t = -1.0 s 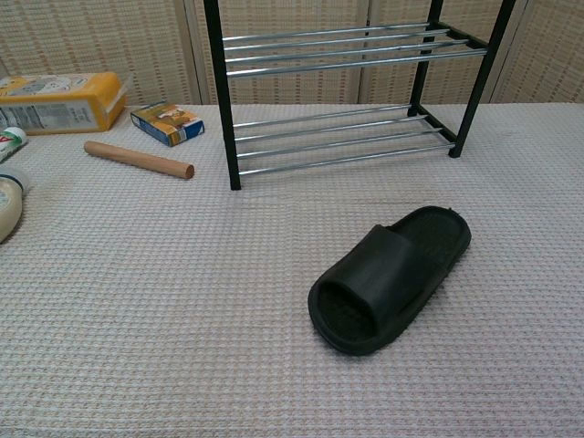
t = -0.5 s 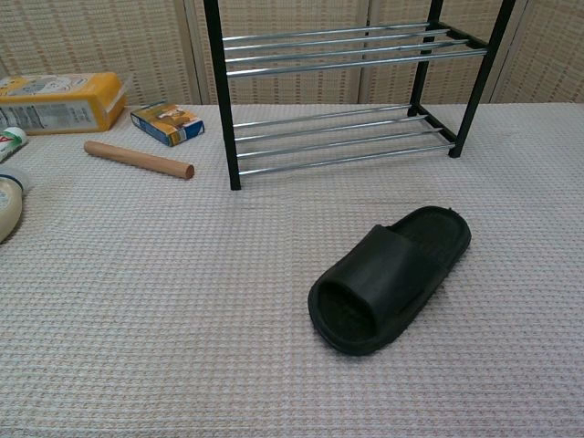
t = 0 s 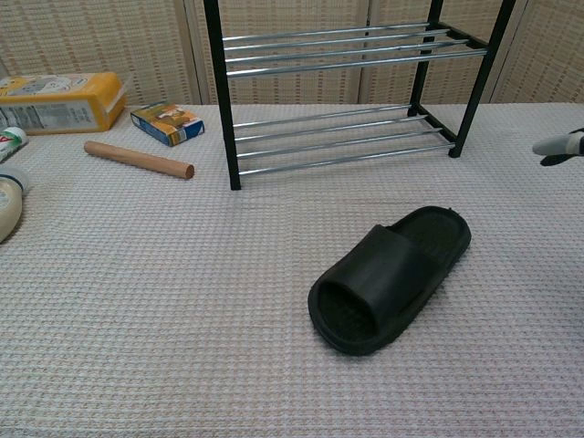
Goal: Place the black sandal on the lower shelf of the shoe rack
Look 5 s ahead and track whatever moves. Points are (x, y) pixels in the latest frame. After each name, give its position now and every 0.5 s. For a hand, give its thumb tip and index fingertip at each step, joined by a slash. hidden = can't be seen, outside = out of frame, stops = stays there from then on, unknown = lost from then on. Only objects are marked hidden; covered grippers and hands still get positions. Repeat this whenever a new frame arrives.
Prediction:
black sandal: (390, 278) (390, 278) (389, 278) (358, 248) (350, 232) (350, 232) (350, 232) (350, 232) (363, 208) (387, 164) (382, 144)
five-fingered robot hand: (582, 253)/(534, 149) (466, 294)/(393, 184) (398, 318)/(313, 220) (336, 278)/(270, 184) (346, 244)/(292, 151) (421, 232)/(362, 154) (422, 245)/(363, 176) (424, 247)/(374, 193) (437, 228)/(397, 179) (456, 195)/(426, 144) (442, 175)/(424, 131)

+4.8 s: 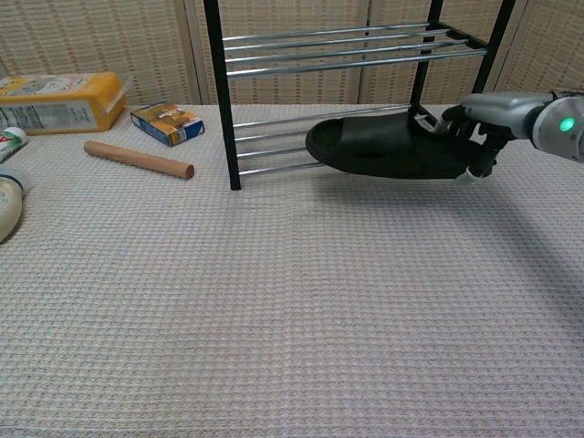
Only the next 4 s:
black sandal: (392, 149) (367, 136) (352, 132) (352, 136) (352, 136) (341, 135) (329, 133) stops
five-fingered robot hand: (455, 181)/(433, 133) (422, 168)/(410, 126) (400, 164)/(392, 117) (410, 172)/(397, 111) (433, 181)/(413, 119) (425, 192)/(391, 132) (408, 205)/(362, 142) (426, 196)/(374, 128) (545, 187)/(505, 90)

